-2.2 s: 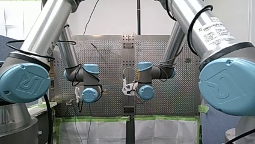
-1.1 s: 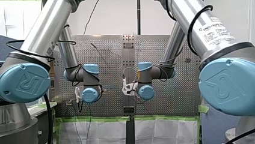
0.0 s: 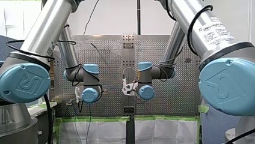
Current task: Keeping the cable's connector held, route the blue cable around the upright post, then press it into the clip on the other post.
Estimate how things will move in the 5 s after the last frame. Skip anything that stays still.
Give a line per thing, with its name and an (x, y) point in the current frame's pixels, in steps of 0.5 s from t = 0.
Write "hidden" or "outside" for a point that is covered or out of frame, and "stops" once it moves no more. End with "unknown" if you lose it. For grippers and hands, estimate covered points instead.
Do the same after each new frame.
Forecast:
blue cable: (90, 111) (90, 111) (90, 111) (90, 111) (89, 112) (86, 114) (87, 112) (87, 107) (87, 102) (86, 97) (83, 92)
robot's left gripper: (100, 88) (100, 88) (100, 88) (100, 88) (99, 94) (98, 98) (100, 95) (100, 86) (99, 74) (96, 63) (94, 50)
robot's right gripper: (137, 85) (137, 85) (137, 85) (137, 85) (140, 91) (144, 101) (137, 94) (133, 77) (133, 61) (131, 62) (127, 57)

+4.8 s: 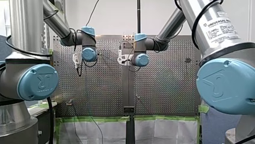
blue cable: (85, 94) (81, 88) (81, 85) (80, 83) (69, 80) (70, 78) (77, 84) (87, 87) (89, 86) (88, 87) (91, 88)
robot's left gripper: (95, 56) (92, 42) (90, 33) (86, 33) (83, 38) (83, 47) (87, 55) (88, 55) (89, 58) (90, 60) (89, 60)
robot's right gripper: (128, 59) (125, 52) (123, 43) (122, 39) (120, 43) (121, 47) (120, 55) (121, 69) (124, 79) (127, 93) (130, 106)

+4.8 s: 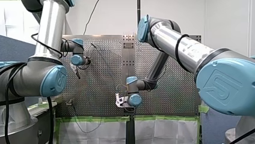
blue cable: (89, 88) (95, 90) (97, 91) (98, 91) (98, 89) (98, 87) (98, 85) (98, 83) stops
robot's left gripper: (90, 60) (89, 61) (89, 61) (89, 61) (89, 61) (88, 61) (86, 62) (85, 63) stops
robot's right gripper: (128, 101) (134, 112) (141, 124) (148, 137) (150, 127) (152, 121) (154, 117) (153, 104) (150, 96) (150, 104) (152, 104)

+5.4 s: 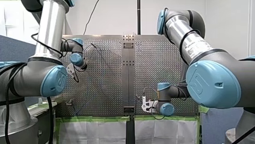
robot's left gripper: (85, 66) (86, 66) (88, 68) (89, 77) (91, 80) (91, 77) (87, 79) (83, 80) (81, 70) (83, 70) (84, 65)

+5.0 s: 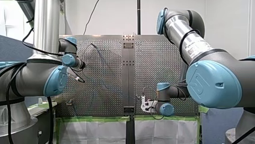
robot's left gripper: (84, 65) (83, 67) (82, 62) (81, 62) (83, 65) (84, 64) (82, 65) (79, 68) (83, 72) (86, 84) (86, 84)

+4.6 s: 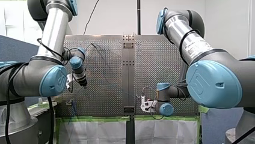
robot's left gripper: (85, 85) (87, 83) (87, 81) (86, 81) (84, 82) (83, 77) (82, 77) (82, 73) (82, 73) (81, 77) (81, 74)

